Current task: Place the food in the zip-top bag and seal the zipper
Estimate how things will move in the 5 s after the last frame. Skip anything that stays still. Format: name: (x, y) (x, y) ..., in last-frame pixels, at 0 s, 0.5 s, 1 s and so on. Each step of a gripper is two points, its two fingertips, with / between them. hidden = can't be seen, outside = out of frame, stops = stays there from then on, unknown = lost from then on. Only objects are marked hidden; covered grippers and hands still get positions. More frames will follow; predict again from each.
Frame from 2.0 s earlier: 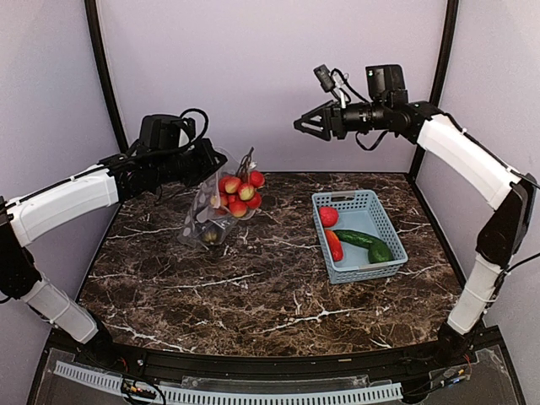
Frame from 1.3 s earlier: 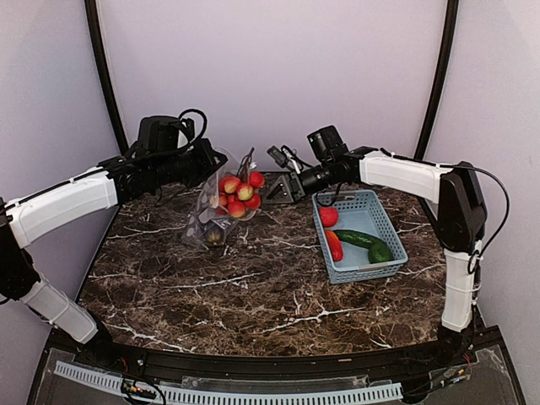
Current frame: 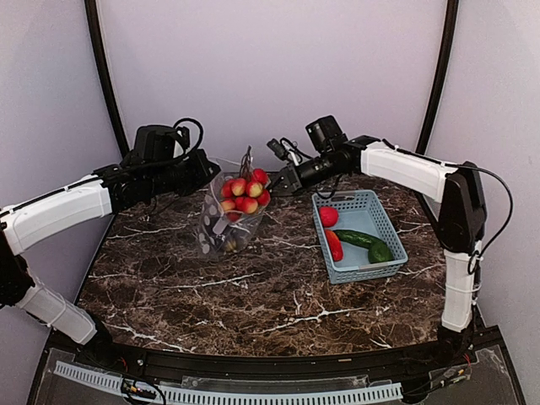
clear zip-top bag: (232, 208) (248, 198) (250, 200) (255, 199) (246, 194) (236, 206) (234, 213) stops
bunch of red-yellow lychees: (246, 192) (249, 182) (256, 190) (257, 205) (242, 211) (226, 226) (227, 231) stops
dark purple fruit with green stem: (230, 241) (247, 237) (237, 243) (247, 242) (230, 237) hidden hidden hidden hidden hidden hidden
robot's left gripper: (217, 169)/(218, 168) (229, 168)/(230, 168) (234, 164)/(234, 164) (254, 165)/(255, 165) (237, 150)/(237, 150) (238, 166)/(239, 166) (244, 177)/(244, 177) (246, 180)/(247, 179) stops
robot's right gripper: (265, 195)/(265, 195) (270, 178)/(270, 178) (281, 180)/(281, 180) (277, 175)/(278, 175) (276, 153)/(277, 154) (281, 159)/(287, 161) (335, 171)/(344, 168) (341, 202)/(352, 194) (357, 232)/(366, 221) (361, 242)/(368, 232) (362, 244)/(367, 237)

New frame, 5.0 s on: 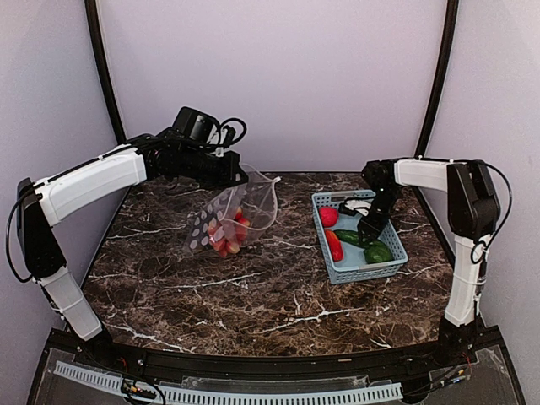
clear zip-top bag: (235, 213) (236, 214) (238, 214) (248, 210) (252, 209) (250, 208) (239, 207) (226, 225) (230, 236) (235, 239) (236, 237)
bunch of red-yellow lychees: (228, 232) (229, 233) (230, 233) (243, 231) (248, 232) (247, 234) (239, 235) (226, 246) (230, 255) stops
dark purple fruit with green stem: hidden hidden hidden (224, 241) (225, 243) (225, 245) (221, 239) (223, 228) (230, 237) hidden hidden
green cucumber: (359, 240) (360, 214) (329, 166) (284, 154) (270, 189) (268, 219) (252, 225) (233, 248) (230, 262) (238, 262) (241, 262)
robot's left gripper: (247, 181)/(248, 180) (249, 183)/(250, 182) (252, 180)/(253, 180) (257, 167)/(258, 167) (249, 164)/(250, 163) (247, 164)/(247, 164) (222, 162)/(223, 162) (221, 186)/(221, 186) (230, 204)/(230, 204) (238, 206)/(239, 206) (245, 204)/(245, 204)
robot's right gripper: (363, 244)/(368, 237) (365, 219)/(370, 212) (332, 165)/(335, 161) (277, 161)/(279, 159) (267, 164)/(272, 162) (276, 164)/(284, 158) (333, 169)/(343, 162) (350, 203)/(360, 196) (372, 246)/(383, 233) (376, 260)/(386, 247) (375, 259)/(382, 249)

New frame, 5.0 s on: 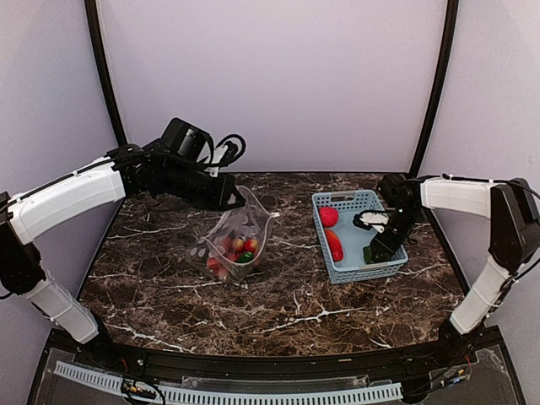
clear zip-top bag: (236, 237) (244, 237) (255, 230) (256, 228) (257, 228) (257, 224) (258, 227) (260, 232) (260, 234) (254, 220) (243, 232)
bunch of red-yellow lychees: (232, 256) (236, 256) (250, 252) (252, 251) (253, 251) (253, 249) (255, 250) (256, 253) (256, 255) (249, 252) (237, 252)
green cucumber: (241, 262) (252, 262) (271, 249) (274, 245) (278, 243) (271, 241) (270, 246) (272, 251) (271, 254) (267, 248) (256, 246)
round green avocado: (376, 254) (350, 189) (309, 166) (285, 192) (265, 231) (256, 231) (254, 236) (257, 240) (258, 245) (257, 241) (242, 251)
robot's left gripper: (244, 204)/(244, 204) (256, 201)/(257, 201) (264, 185)/(264, 185) (267, 183)/(267, 182) (267, 184)/(267, 184) (255, 175)/(255, 174) (257, 198)/(257, 198) (259, 194)/(260, 194) (260, 196)/(260, 196) (245, 175)/(246, 175) (243, 192)/(243, 192)
robot's right gripper: (375, 259)/(383, 250) (354, 196)/(360, 186) (320, 169)/(319, 160) (288, 199)/(286, 192) (277, 212)/(279, 198) (297, 177)/(301, 159) (309, 196)/(314, 183) (291, 246)/(284, 223) (279, 259)/(278, 256) (268, 230)/(268, 229) (267, 237)/(262, 218)

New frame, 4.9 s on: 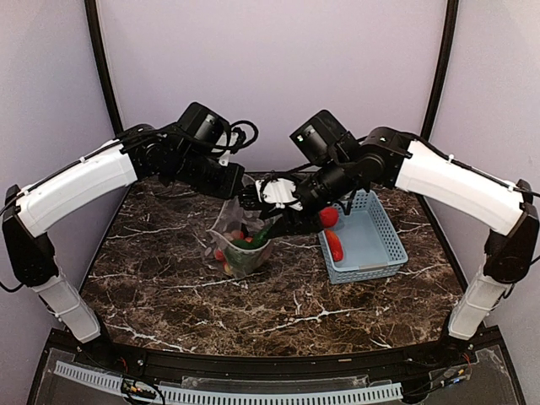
green cucumber: (256, 246) (255, 251) (254, 252) (254, 252) (254, 253) (255, 254) (255, 255) stops
red apple: (327, 216) (327, 216) (327, 216) (327, 216) (327, 216) (327, 216) (327, 217) (331, 204) (311, 192) (272, 215) (255, 231)
robot's left gripper: (242, 190)/(242, 190) (244, 196)/(245, 196) (242, 201)/(242, 201) (242, 200)/(242, 200) (240, 201)/(241, 201) (240, 204)/(241, 205) (243, 206)/(243, 206) (244, 207)/(245, 207) (247, 205)/(247, 205) (252, 206)/(252, 206) (251, 207)/(252, 207)
robot's right gripper: (266, 237)/(262, 220) (327, 203)/(329, 184) (342, 219)/(349, 208) (333, 212)/(343, 202) (324, 212)/(335, 203) (324, 221)/(335, 212) (324, 219)/(333, 211) (333, 216)/(342, 208) (322, 182)/(328, 171) (279, 221)/(276, 205) (261, 242)/(261, 221)

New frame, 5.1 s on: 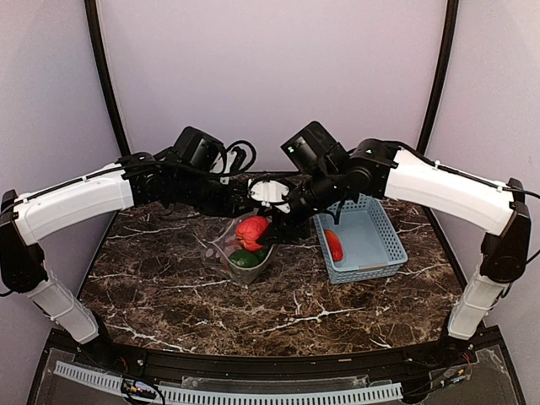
clear zip-top bag: (245, 240) (246, 240) (249, 224) (255, 229) (249, 241) stops
green cucumber: (257, 258) (257, 259) (257, 245) (264, 242) (266, 255) stops
round green avocado: (244, 262) (246, 262) (246, 247) (253, 255) (240, 264) stops
red apple: (253, 233) (262, 246) (257, 223) (249, 229) (260, 235) stops
red-orange mango: (333, 245) (333, 245) (333, 245) (333, 245) (333, 245) (333, 245) (335, 245) (337, 241) (345, 199) (335, 184) (289, 205)
robot's left gripper: (251, 208)/(252, 208) (250, 209)/(251, 209) (243, 189)/(243, 189) (255, 198)/(255, 198) (251, 208)/(251, 208) (251, 207)/(251, 207) (249, 212)/(249, 212) (249, 212)/(250, 212) (251, 210)/(252, 210) (253, 208)/(253, 208) (254, 207)/(254, 207)
robot's right gripper: (259, 242)/(260, 217) (259, 235)/(262, 207) (321, 166)/(330, 145) (341, 202)/(349, 186) (339, 234)/(347, 220) (332, 243)/(341, 234) (326, 245)/(336, 238) (331, 239)/(339, 234) (341, 195)/(348, 188) (333, 180)/(337, 170) (284, 207)/(281, 191)

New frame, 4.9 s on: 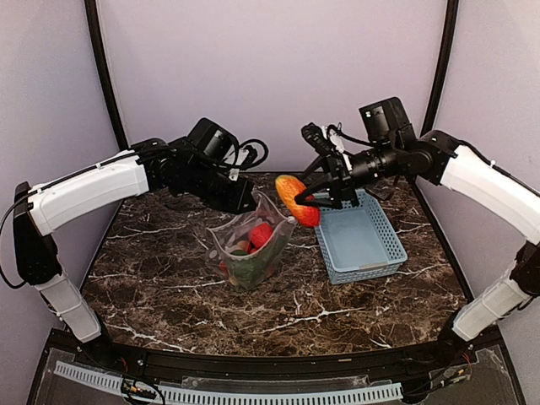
clear zip-top bag: (251, 241) (250, 243) (249, 243) (248, 243) (248, 243) (248, 243) (248, 243) (248, 243) (252, 238) (269, 252) (272, 253)
bunch of red-yellow lychees: (247, 261) (247, 262) (248, 262) (248, 263) (248, 263) (248, 263) (248, 263) (249, 263) (260, 265) (285, 282) (292, 277)
green cucumber: (265, 256) (264, 257) (263, 258) (262, 259) (262, 260) (262, 260) (262, 260) (262, 261) (261, 263) (276, 278) (280, 278)
round green avocado: (240, 262) (240, 264) (240, 264) (240, 264) (240, 264) (240, 264) (240, 264) (240, 264) (241, 259) (247, 266) (253, 267)
red apple: (261, 235) (261, 236) (261, 236) (260, 236) (260, 235) (260, 235) (260, 235) (261, 235) (265, 234) (297, 256) (296, 248)
red-orange mango: (297, 201) (253, 225) (238, 234) (254, 241) (262, 245) (262, 245) (262, 245) (262, 245) (262, 239) (271, 251) (276, 247)
robot's left gripper: (254, 207)/(254, 207) (254, 208)/(254, 208) (251, 207)/(251, 207) (249, 209)/(249, 209) (249, 209)/(249, 209) (250, 211)/(251, 211) (250, 211)/(251, 211) (251, 212)/(251, 212) (238, 199)/(248, 202) (247, 174)/(259, 190) (274, 183)/(283, 206)
robot's right gripper: (297, 200)/(295, 186) (253, 233)/(247, 211) (237, 241)/(230, 215) (244, 241)/(237, 210) (312, 208)/(310, 182) (308, 226)/(305, 208) (298, 227)/(296, 214) (289, 228)/(289, 223) (285, 209)/(285, 208) (283, 221)/(283, 220) (295, 217)/(295, 216)

